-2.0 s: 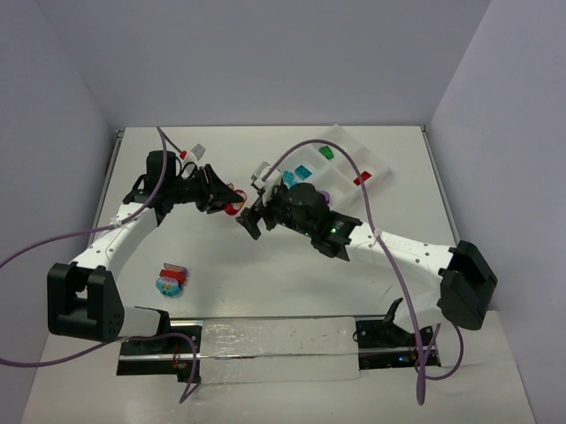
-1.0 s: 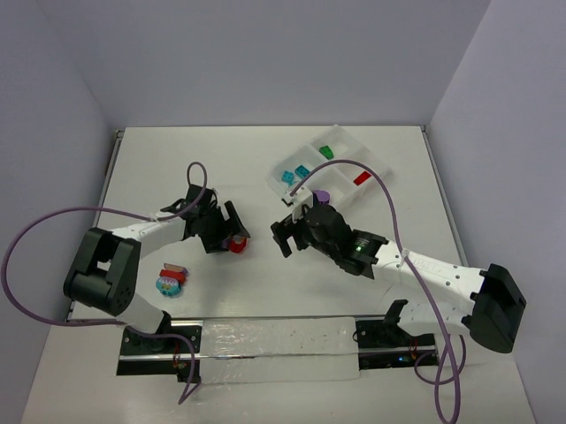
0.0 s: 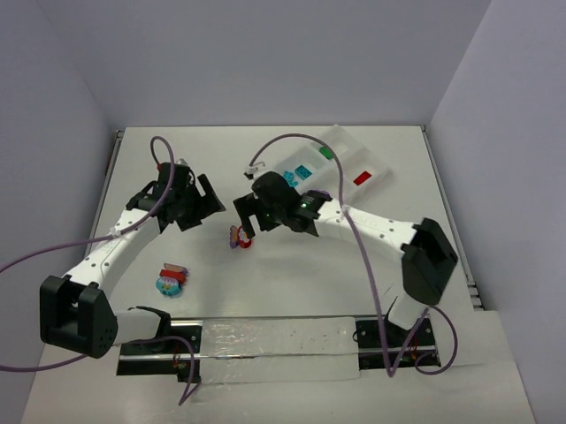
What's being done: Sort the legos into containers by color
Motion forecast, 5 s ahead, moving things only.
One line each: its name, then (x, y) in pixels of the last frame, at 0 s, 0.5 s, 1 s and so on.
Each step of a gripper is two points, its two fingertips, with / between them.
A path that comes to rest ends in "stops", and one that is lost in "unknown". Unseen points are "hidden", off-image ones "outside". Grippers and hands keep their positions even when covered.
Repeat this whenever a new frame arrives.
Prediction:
robot's left gripper: (202, 221)/(224, 208) (194, 228)/(216, 214) (191, 229)/(211, 213) (192, 229)/(211, 213) (192, 230)/(212, 215) (196, 233)/(215, 219) (212, 237)/(229, 222) (224, 243)/(243, 225) (223, 243)/(242, 225) (230, 244)/(246, 230) (231, 243)/(247, 232)
robot's right gripper: (245, 227)/(272, 214) (248, 242)/(272, 228) (244, 240)/(264, 222) (237, 242)/(255, 222) (236, 252)/(252, 233) (234, 266)/(250, 247) (246, 260)/(267, 243) (260, 237)/(285, 226) (262, 238)/(288, 227) (266, 240)/(291, 229) (267, 242)/(292, 231)

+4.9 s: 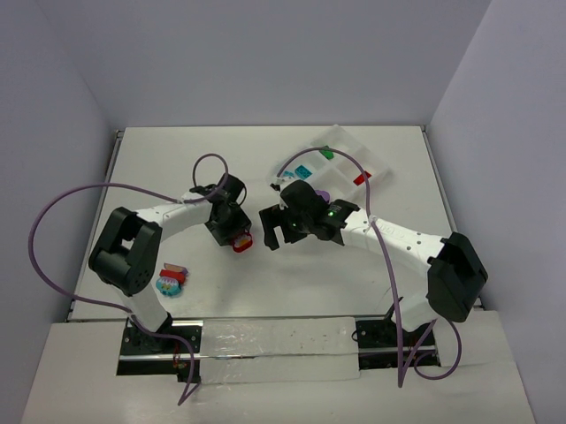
red rounded lego with flower print: (242, 242) (240, 241) (246, 228) (255, 213) (260, 204) (258, 204) (255, 207) (261, 217) (266, 226) (270, 233) (270, 231)
purple lego with orange butterfly print: (237, 234) (236, 233) (242, 222) (250, 207) (253, 197) (251, 196) (249, 199) (252, 210) (256, 221) (258, 229) (257, 227)
robot's left gripper: (231, 243)/(247, 232) (229, 240)/(246, 231) (235, 231)/(253, 226) (245, 211)/(261, 201) (250, 202)/(263, 188) (249, 204)/(263, 190) (244, 207)/(263, 187) (223, 197)/(244, 184) (249, 211)/(257, 212) (254, 221)/(256, 223) (262, 227)/(263, 228)
robot's right gripper: (267, 242)/(292, 231) (270, 240)/(296, 230) (282, 222)/(309, 218) (269, 218)/(290, 219) (256, 212)/(276, 215) (248, 206)/(263, 209) (250, 206)/(257, 207) (261, 219)/(266, 219) (269, 234)/(271, 232) stops

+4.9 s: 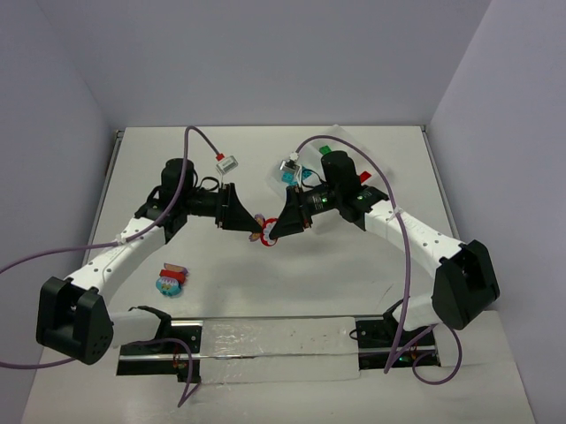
red rounded lego with flower print: (270, 231) (271, 229) (304, 205) (343, 163) (364, 166) (371, 169) (363, 169) (350, 174) stops
purple lego with orange butterfly print: (257, 228) (256, 225) (242, 208) (245, 185) (256, 160) (265, 146) (267, 153) (290, 177) (304, 194) (311, 196) (313, 206)
robot's left gripper: (260, 226)/(262, 227) (261, 225)/(262, 226) (248, 204)/(250, 203) (245, 184)/(250, 181) (256, 165)/(262, 162) (265, 146)/(272, 143) (265, 153)/(272, 150) (289, 173)/(296, 172) (307, 197)/(315, 198) (305, 187)/(325, 188) (294, 186)/(318, 187)
robot's right gripper: (269, 235)/(270, 232) (271, 232)/(272, 230) (301, 207)/(307, 208) (340, 161)/(350, 166) (363, 162)/(372, 168) (368, 164)/(377, 171) (363, 165)/(371, 170) (357, 160)/(377, 172) (365, 154)/(385, 169) (367, 160)/(388, 175) (361, 160)/(382, 175)

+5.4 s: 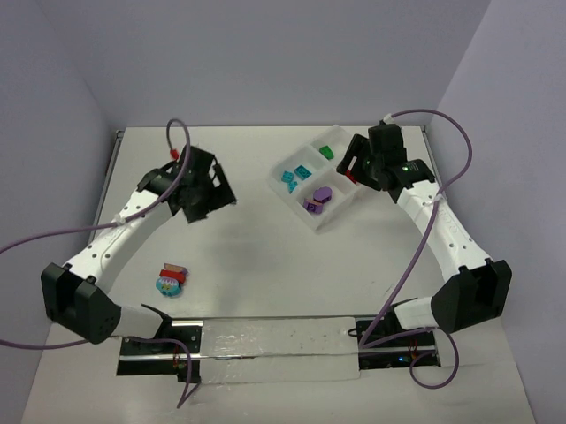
teal rounded lego with printed face: (168, 286) (168, 286) (168, 286) (187, 262) (198, 249) (200, 247) (200, 247) (200, 247) (200, 247) (203, 250) (214, 254)
long red lego brick: (172, 276) (172, 276) (172, 276) (194, 255) (206, 242) (208, 240) (208, 240) (208, 240) (208, 240) (209, 241) (215, 244)
purple curved lego with orange print: (176, 269) (176, 269) (176, 269) (199, 248) (212, 237) (213, 236) (213, 236) (213, 236) (213, 236) (213, 236) hidden
robot's left gripper: (206, 216)/(233, 203) (160, 285)/(180, 262) (161, 283)/(180, 262) (180, 261)/(203, 246) (212, 209)/(235, 195) (191, 224)/(219, 216) (191, 228)/(220, 222) (191, 225)/(219, 215) (191, 229)/(218, 220) (194, 232)/(219, 222) (208, 247)/(233, 235)
robot's right gripper: (339, 168)/(361, 178) (334, 167)/(357, 176) (334, 165)/(357, 174) (332, 162)/(355, 171) (332, 162)/(354, 171) (332, 162)/(354, 171) (325, 168)/(349, 176) (308, 186)/(332, 188) (303, 200)/(326, 201) (299, 202)/(322, 202) (301, 205)/(323, 206)

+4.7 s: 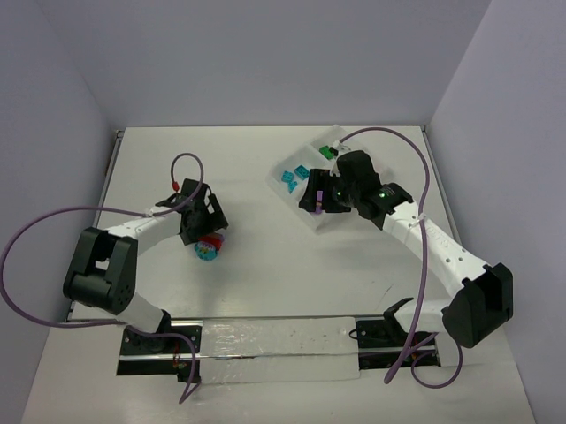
teal rounded lego with printed face: (205, 251) (221, 256) (221, 258) (222, 257) (225, 251) (233, 237) (239, 230) (241, 231) (240, 231) (240, 231) (261, 222)
long red lego brick: (210, 242) (219, 246) hidden hidden hidden hidden (237, 219) (239, 220) (238, 220) (238, 221) (263, 212)
purple curved lego with orange print: (213, 236) hidden hidden hidden hidden hidden (238, 211) (242, 212) hidden hidden (281, 197)
robot's left gripper: (200, 239)/(225, 227) (202, 250)/(228, 238) (205, 263)/(233, 253) (208, 260)/(235, 254) (215, 258)/(235, 255) (217, 253)/(238, 250) (230, 234)/(250, 234) (232, 233)/(251, 234) (232, 233)/(250, 234) (227, 233)/(251, 234) (222, 227)/(247, 228)
robot's right gripper: (300, 204)/(322, 205) (301, 205)/(323, 205) (301, 208)/(323, 208) (301, 211)/(323, 211) (301, 212)/(323, 212) (300, 212)/(322, 212) (287, 201)/(308, 201) (247, 212)/(267, 214) (235, 214)/(250, 216) (233, 217)/(240, 218) (274, 193)/(281, 196)

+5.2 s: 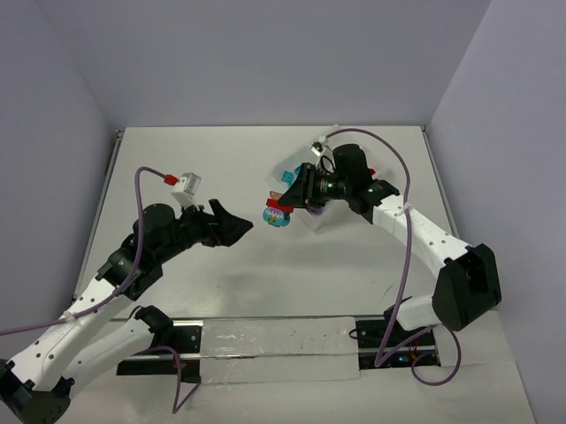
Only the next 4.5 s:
teal rounded lego with printed face: (276, 216) (279, 220) (276, 223) (269, 222) (269, 224) (270, 219) (279, 188) (292, 163) (300, 169) (302, 174)
long red lego brick: (279, 206) (282, 208) (278, 210) (270, 209) (269, 203) (285, 185) (326, 170) (344, 177) (345, 182) (335, 187)
purple curved lego with orange print: (281, 197) (283, 199) (279, 200) (270, 200) (269, 193) (288, 176) (333, 162) (351, 169) (352, 174) (341, 179)
robot's left gripper: (231, 221)/(251, 222) (252, 221)/(260, 220) (262, 223)/(264, 224) (264, 220)/(264, 222) (264, 221)/(264, 222) (264, 225)/(264, 225) (274, 179)/(278, 175) (291, 163)/(298, 159) (285, 167)/(300, 159) (276, 163)/(293, 156)
robot's right gripper: (279, 202)/(285, 204) (282, 205)/(287, 205) (279, 205)/(283, 206) (270, 205)/(274, 206) (268, 205)/(271, 205) (275, 182)/(278, 186) (338, 160)/(345, 164) (347, 176)/(356, 179) (347, 179)/(356, 182) (338, 184)/(347, 186)

